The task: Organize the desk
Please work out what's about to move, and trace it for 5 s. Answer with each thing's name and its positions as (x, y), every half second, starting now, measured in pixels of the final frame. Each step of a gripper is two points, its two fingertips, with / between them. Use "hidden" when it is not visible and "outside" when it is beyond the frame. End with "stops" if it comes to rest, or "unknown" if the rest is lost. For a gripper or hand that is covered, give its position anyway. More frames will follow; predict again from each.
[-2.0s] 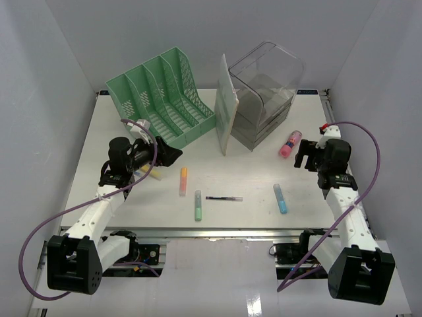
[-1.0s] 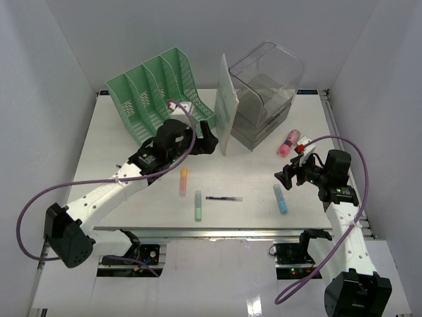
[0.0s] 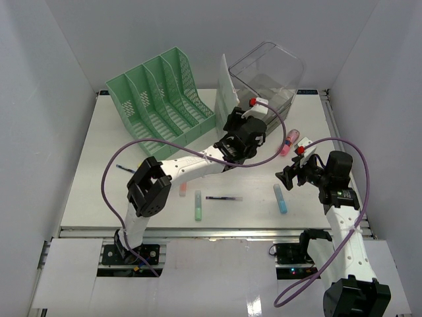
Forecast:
white document pouch: (226, 104) (227, 103) (228, 64) (194, 68) (171, 74) (153, 79) (136, 85) (137, 86) (145, 90) (156, 89) (154, 83)
robot's left gripper: (228, 114)/(241, 118) (232, 110)/(232, 110) (228, 81)/(228, 81) (178, 55)/(178, 55) (173, 61)/(173, 61) (141, 71)/(141, 71) (129, 71)/(129, 71) (129, 70)/(129, 70) (148, 70)/(148, 70) (159, 70)/(159, 70) (153, 69)/(153, 69)

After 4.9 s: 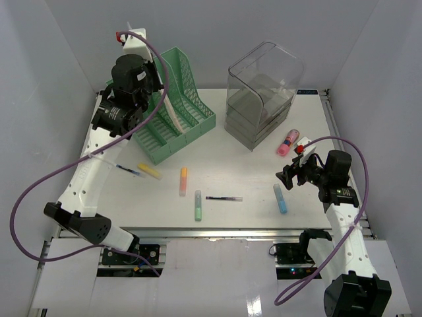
white document pouch: (155, 83) (148, 85) (142, 87) (149, 85) (149, 87) (152, 90) (157, 94) (161, 97) stops
robot's left gripper: (153, 69)/(153, 69) (150, 68)/(150, 68) (146, 67)/(146, 67) (152, 70)/(152, 70) (152, 81)/(152, 81) (159, 83)/(159, 83) (161, 98)/(161, 98) (152, 92)/(177, 95) (179, 150)/(194, 156) (180, 155)/(192, 160) (181, 155)/(193, 159)
robot's right gripper: (276, 173)/(292, 160) (276, 173)/(292, 160) (276, 173)/(292, 160) (276, 173)/(292, 160) (276, 173)/(292, 160) (276, 173)/(292, 160) (276, 173)/(292, 160) (273, 175)/(287, 161) (272, 129)/(286, 124) (278, 117)/(284, 119) (279, 115)/(281, 119)

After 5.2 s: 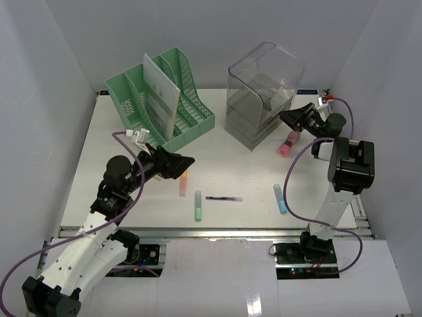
robot's left gripper: (182, 155)/(194, 159) (183, 153)/(195, 156) (183, 152)/(195, 154) (191, 152)/(203, 152) (215, 138)/(228, 143) (242, 126)/(255, 133) (259, 122)/(273, 129) (268, 115)/(275, 118) (273, 114)/(273, 114) (275, 107)/(275, 107) (275, 102)/(275, 102)
robot's right gripper: (280, 112)/(281, 116) (280, 109)/(280, 113) (277, 108)/(277, 110) (277, 109)/(277, 110) (283, 110)/(283, 110) (289, 107)/(289, 107) (291, 104)/(291, 104) (292, 102)/(292, 103) (290, 104)/(290, 107) (289, 119)/(296, 123) (293, 137)/(306, 148)

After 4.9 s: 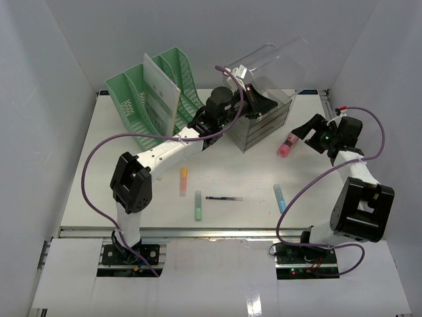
pink-capped tube: (289, 143) (289, 143) (290, 143) (289, 139) (283, 123) (261, 102) (244, 110) (242, 112) (244, 112) (250, 113) (253, 112)
robot's left gripper: (275, 102)/(275, 102) (274, 101)/(274, 101) (273, 100)/(273, 100) (273, 100)/(273, 100) (272, 96)/(273, 96) (272, 93)/(273, 93) (272, 93)/(272, 93) (269, 98)/(270, 98) (267, 99)/(268, 99) (265, 99)/(268, 97) (246, 121)/(258, 114)
robot's right gripper: (293, 131)/(305, 141) (287, 138)/(300, 149) (285, 141)/(294, 149) (285, 143)/(292, 148) (276, 120)/(280, 124) (257, 99)/(260, 104) (256, 96)/(262, 105) (260, 118)/(266, 122) (276, 118)/(277, 121) (284, 90)/(284, 93) (282, 97)/(282, 101)

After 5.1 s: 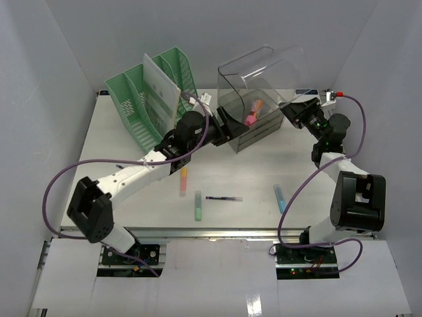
clear organizer drawer: (249, 126) (249, 126) (249, 126) (249, 126) (251, 126) (259, 128) (264, 133) stops
robot's left gripper: (235, 133)/(248, 127) (199, 149)/(215, 150) (192, 177)/(206, 177) (187, 180)/(200, 179) (185, 182)/(199, 180) (180, 189)/(195, 186) (175, 194)/(192, 190) (173, 197)/(191, 193) stops
robot's right gripper: (280, 103)/(282, 107) (271, 125)/(276, 130) (266, 126)/(268, 129) (266, 123)/(267, 125) (268, 125)/(268, 125) (277, 139)/(277, 139) (280, 139)/(281, 144) (278, 144)/(289, 142) (270, 191)/(282, 179) (273, 203)/(283, 192) (277, 199)/(280, 196)

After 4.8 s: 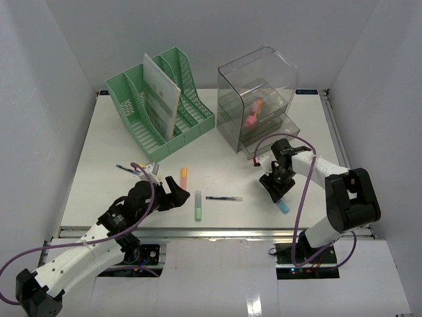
blue highlighter: (278, 201) (280, 194) hidden hidden (262, 142) stops
orange highlighter: (183, 182) (183, 182) (183, 182) (183, 182) (183, 182) (184, 180) (183, 177) (217, 168) (259, 141) hidden hidden
robot's left gripper: (171, 197)/(188, 194) (171, 197)/(188, 194) (171, 200)/(189, 197) (173, 194)/(191, 191) (173, 187)/(190, 186) (176, 185)/(189, 186) (180, 185)/(185, 185) (201, 172)/(206, 175) (253, 142)/(256, 147) (261, 130)/(266, 136) (258, 129)/(269, 141)
robot's right gripper: (274, 201)/(281, 195) (277, 197)/(280, 194) (275, 151)/(276, 145) (268, 137)/(267, 132) (265, 142)/(265, 128) (257, 176)/(259, 163) (263, 172)/(266, 159) (270, 167)/(274, 155) (280, 162)/(285, 152) (283, 161)/(289, 151) (277, 174)/(285, 155)

